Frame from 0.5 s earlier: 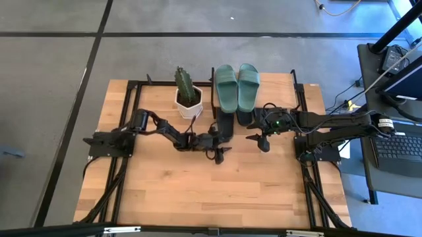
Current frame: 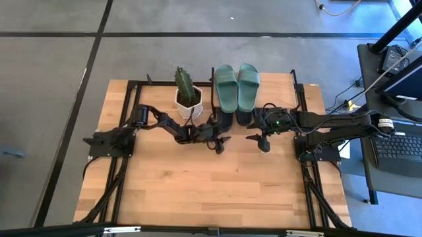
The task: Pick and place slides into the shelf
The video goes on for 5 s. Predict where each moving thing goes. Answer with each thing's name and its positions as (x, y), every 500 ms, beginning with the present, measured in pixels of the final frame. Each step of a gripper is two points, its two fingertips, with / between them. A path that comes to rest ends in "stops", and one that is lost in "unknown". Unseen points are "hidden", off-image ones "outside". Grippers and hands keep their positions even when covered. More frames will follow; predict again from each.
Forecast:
robot's left gripper: (228, 132)/(230, 138) (227, 128)/(230, 133) (228, 128)/(230, 134) (229, 134)/(229, 141) (202, 125)/(202, 133) (181, 125)/(181, 133) (176, 126)/(176, 133) (171, 124)/(172, 131) (166, 121)/(167, 128) stops
robot's right gripper: (246, 137)/(247, 129) (246, 137)/(247, 129) (246, 137)/(247, 129) (246, 137)/(246, 129) (251, 133)/(250, 124) (263, 131)/(264, 121) (265, 132)/(266, 123) (268, 134)/(268, 124) (268, 134)/(268, 125) (268, 132)/(268, 122) (264, 134)/(265, 124)

